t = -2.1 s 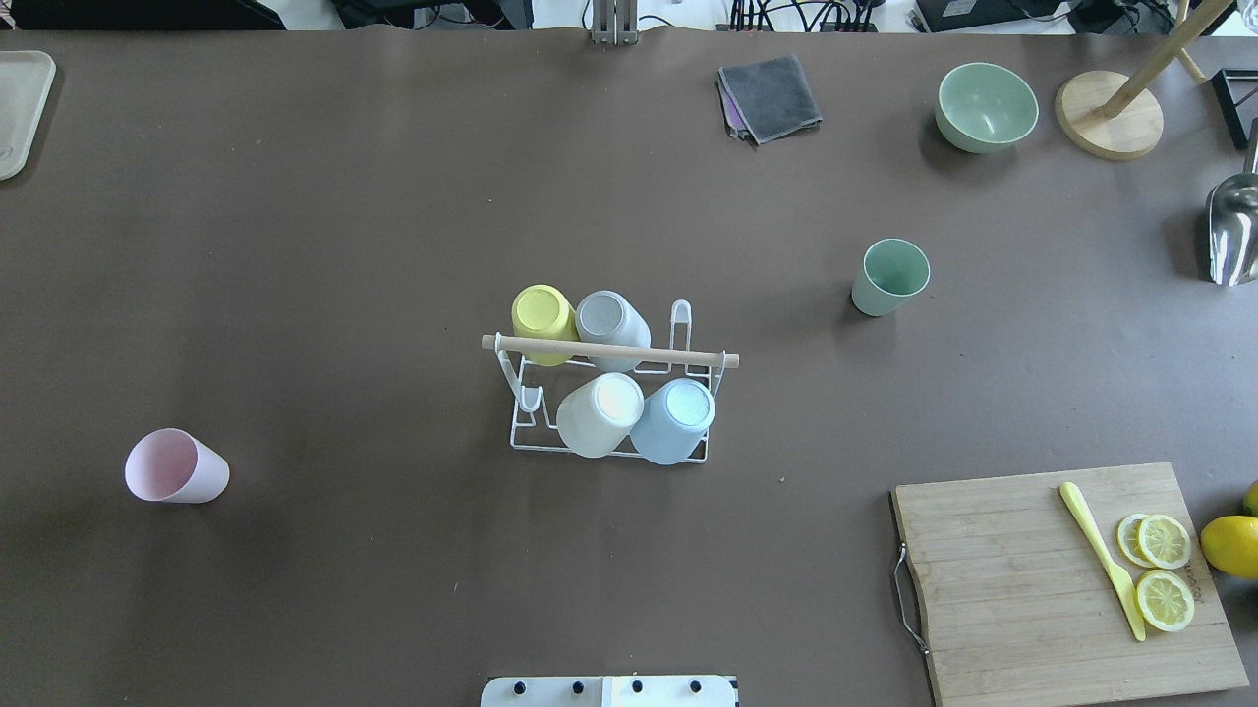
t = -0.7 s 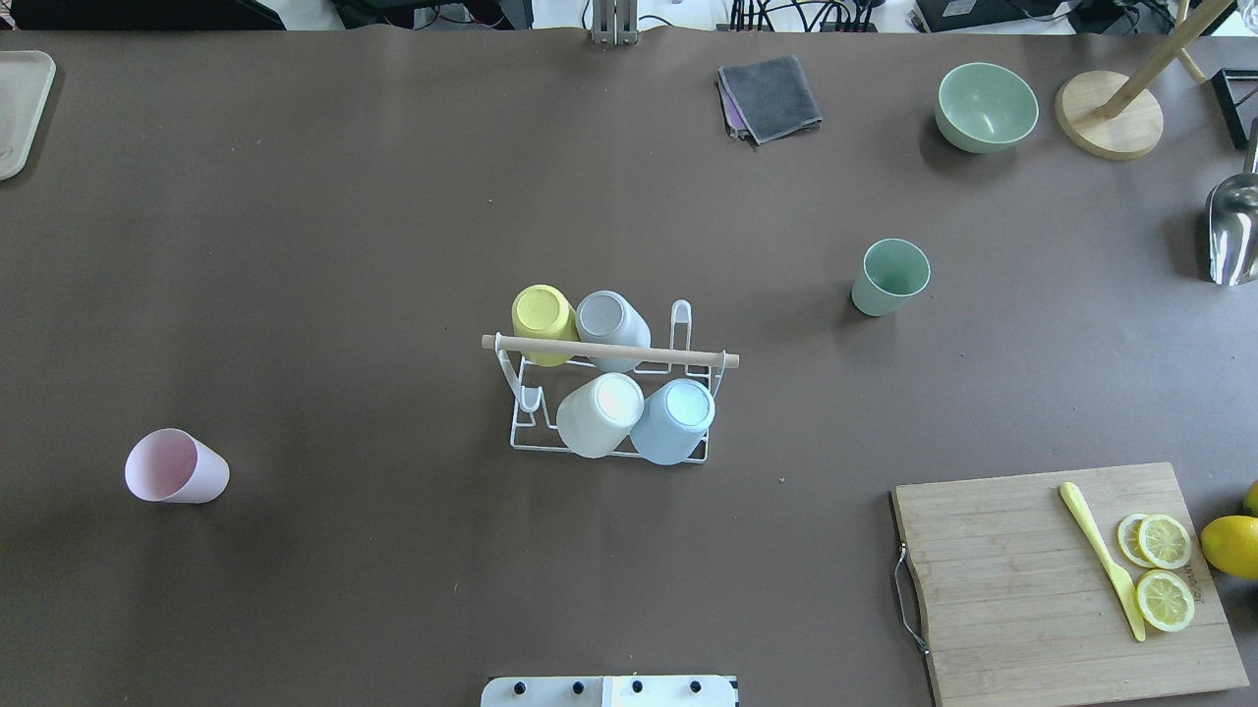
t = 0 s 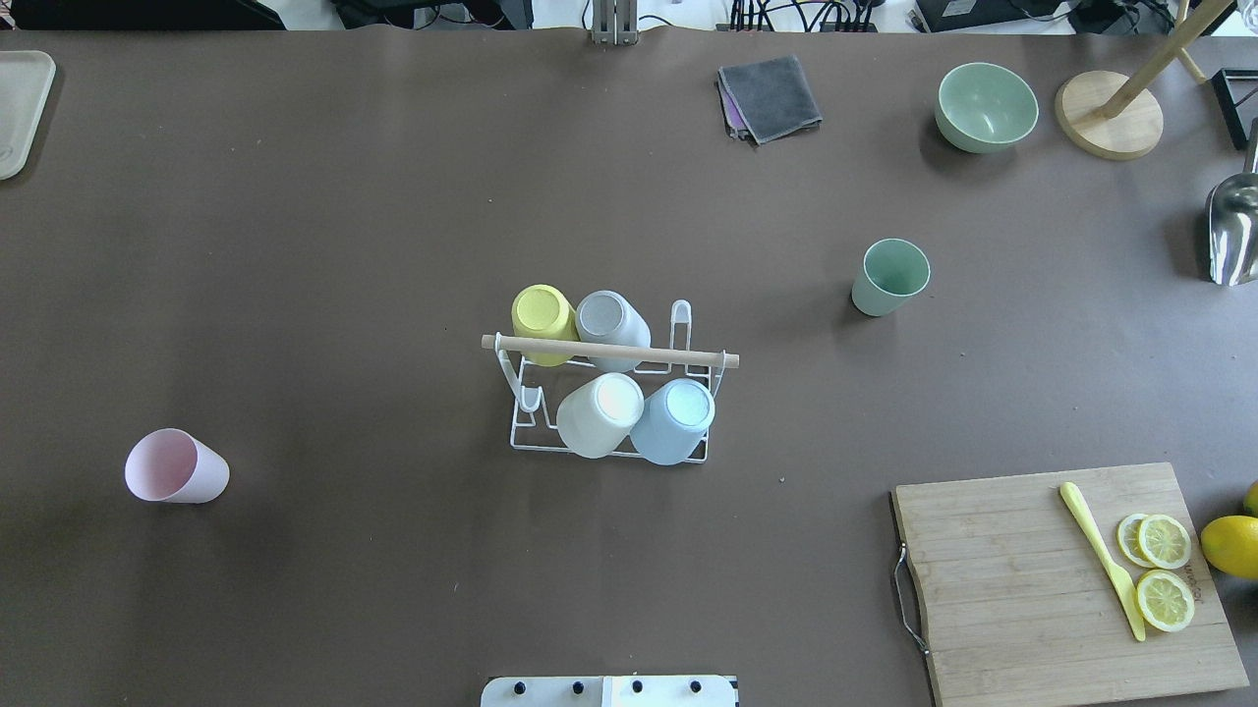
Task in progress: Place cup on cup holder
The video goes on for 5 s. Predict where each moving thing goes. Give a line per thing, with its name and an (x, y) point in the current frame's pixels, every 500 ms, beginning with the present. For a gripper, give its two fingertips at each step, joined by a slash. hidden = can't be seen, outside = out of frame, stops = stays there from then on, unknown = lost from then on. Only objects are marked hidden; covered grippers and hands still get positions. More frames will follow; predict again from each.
robot's left gripper: outside outside outside outside outside outside outside outside (47, 313)/(116, 349) (127, 348)/(187, 389) (147, 379)/(202, 426)
robot's right gripper: outside outside outside outside outside outside outside outside (1094, 248)/(1165, 238) (976, 229)/(1044, 216) (892, 176)/(958, 165)

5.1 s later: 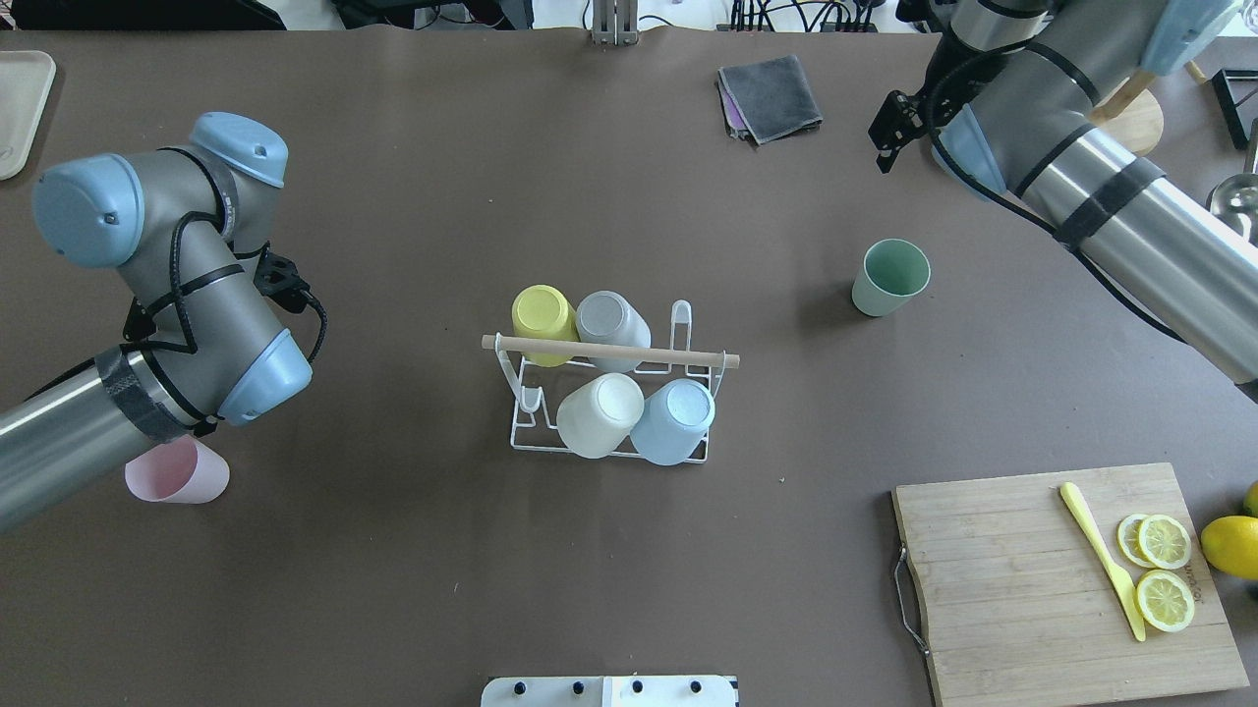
mint green cup: (890, 277) (890, 277) (890, 277) (890, 277) (890, 277) (890, 277) (890, 277) (890, 277) (888, 277) (883, 267) (877, 247)
robot's left gripper: (147, 382)/(201, 430) (153, 402)/(207, 445) (162, 405)/(214, 446) (157, 423)/(213, 459) (150, 444)/(210, 473) (139, 454)/(202, 482) (137, 461)/(199, 488) (134, 468)/(195, 494) (131, 475)/(195, 502) (128, 484)/(193, 511) (126, 490)/(188, 515)
robot's right gripper: (884, 171)/(949, 159) (859, 186)/(921, 172) (846, 218)/(911, 205) (858, 232)/(922, 218) (851, 245)/(916, 236) (852, 263)/(917, 257) (846, 271)/(911, 266) (845, 286)/(911, 282) (842, 294)/(909, 290) (852, 302)/(901, 299) (855, 289)/(903, 286)

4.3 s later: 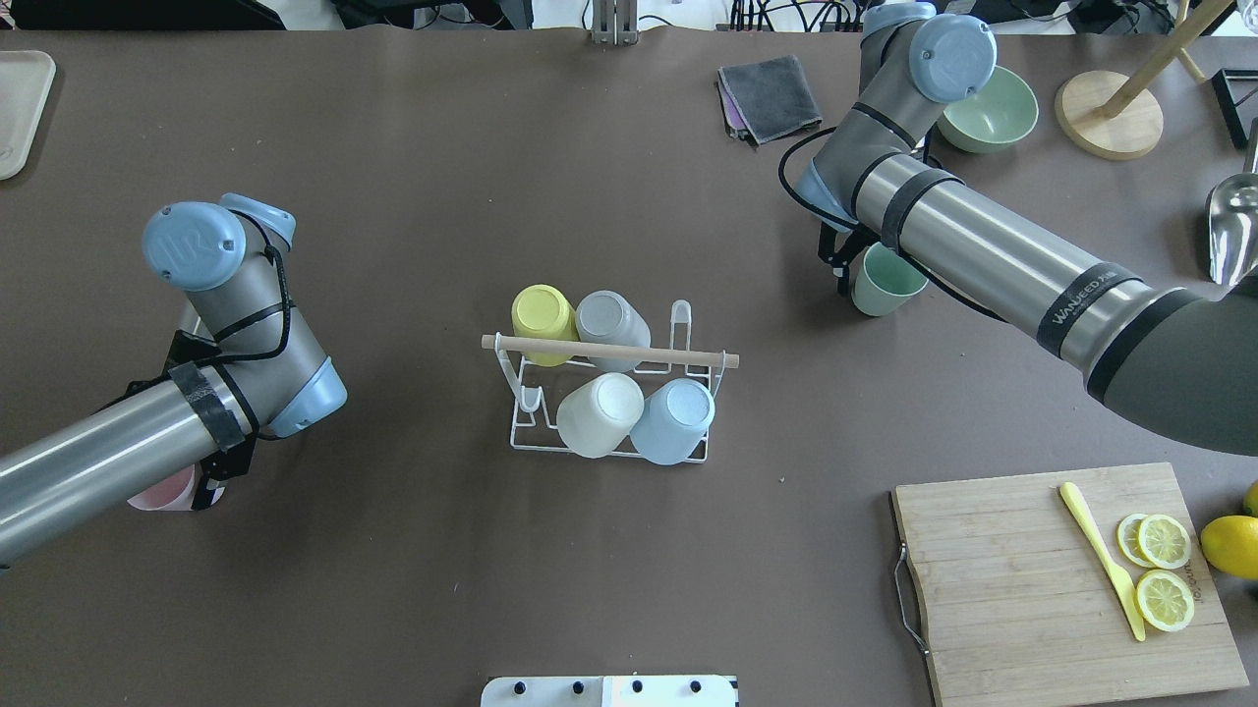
pink cup: (175, 477) (173, 482) (170, 487) (174, 479) (186, 454) (231, 402) (305, 348) (405, 341) (473, 348) (505, 350) (517, 370)
mint green cup: (887, 277) (880, 257) (874, 237) (857, 209) (857, 163) (876, 141) (883, 138) (832, 142) (773, 142) (722, 132) (719, 159)
robot's left gripper: (131, 479)/(195, 507) (125, 487)/(191, 513) (129, 494)/(184, 516) (134, 484)/(179, 507) (148, 456)/(182, 489) (201, 412)/(231, 450) (292, 341)/(328, 379) (392, 313)/(435, 355) (477, 344)/(527, 384) (493, 334)/(547, 371) (506, 358)/(559, 395)
robot's right gripper: (844, 297)/(908, 293) (855, 302)/(903, 298) (844, 271)/(893, 267) (815, 234)/(862, 227) (809, 185)/(851, 176) (828, 156)/(868, 139) (843, 149)/(880, 127) (796, 147)/(829, 119) (730, 156)/(755, 119) (681, 138)/(707, 99) (690, 157)/(710, 118)

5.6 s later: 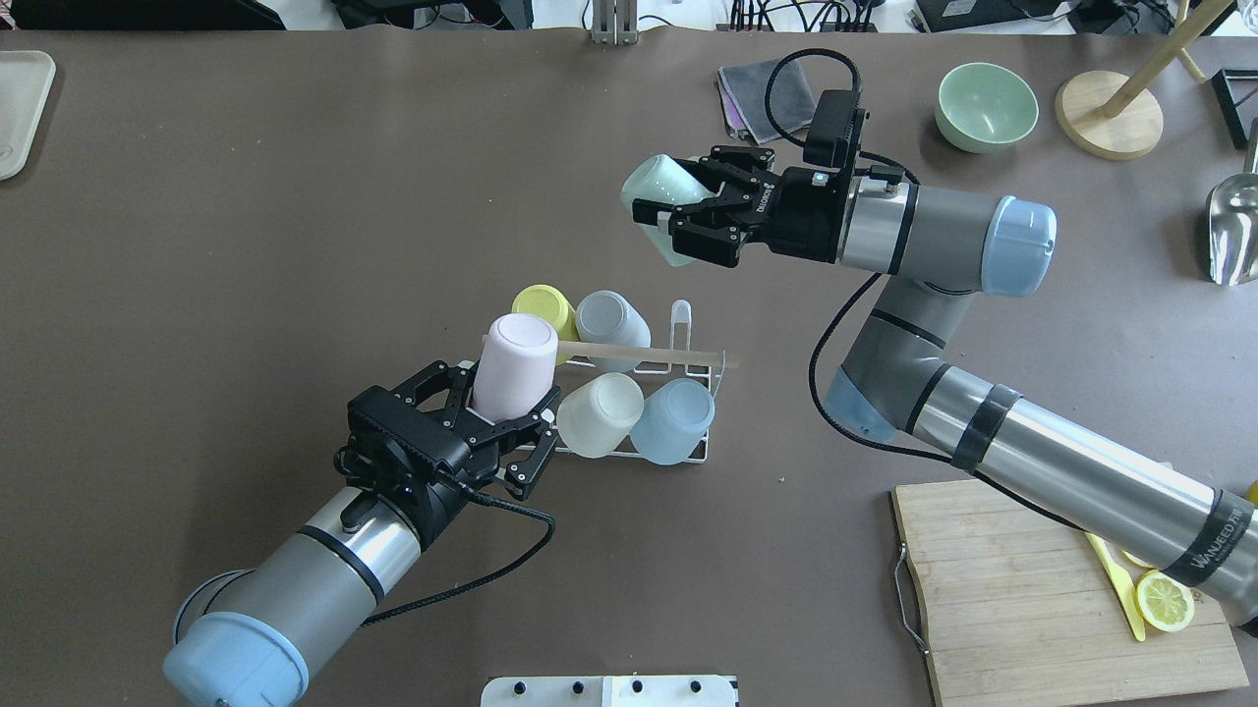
pink cup: (515, 367) (519, 365) (521, 362) (523, 358) (522, 358) (517, 361) (519, 390) (521, 400) (524, 409) stops
mint green cup: (668, 208) (656, 240) (653, 260) (651, 279) (658, 284) (665, 293) (672, 296) (675, 307) (679, 317) (682, 327) (682, 328)
robot's left gripper: (502, 355)/(555, 389) (505, 353)/(559, 386) (503, 347)/(557, 378) (507, 346)/(560, 376) (507, 346)/(560, 375) (503, 347)/(556, 376) (488, 345)/(559, 383) (483, 342)/(558, 382) (434, 293)/(508, 334) (333, 177)/(409, 215) (165, 143)/(244, 159)
robot's right gripper: (632, 204)/(655, 166) (622, 238)/(642, 198) (617, 266)/(636, 227) (616, 279)/(636, 240) (623, 284)/(642, 245) (632, 293)/(649, 253) (641, 296)/(657, 256) (652, 304)/(674, 247) (668, 263)/(694, 209) (673, 216)/(709, 172) (700, 166)/(748, 132)

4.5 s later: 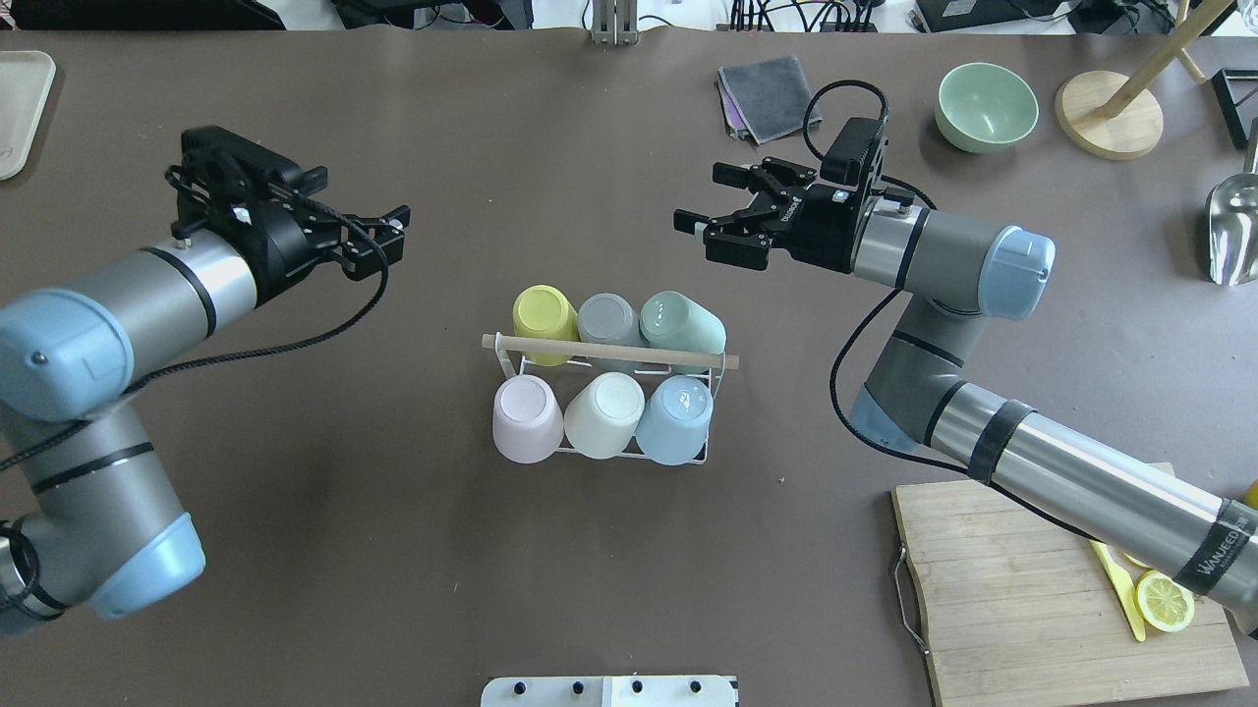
robot's left gripper: (326, 172)/(402, 209) (151, 143)/(230, 158) outside outside outside outside outside outside stops
robot's right gripper: (674, 213)/(711, 170) (703, 164)/(752, 130) (769, 162)/(831, 137) (891, 173)/(965, 158) (1081, 245)/(1166, 223) (1209, 276)/outside outside outside outside stops

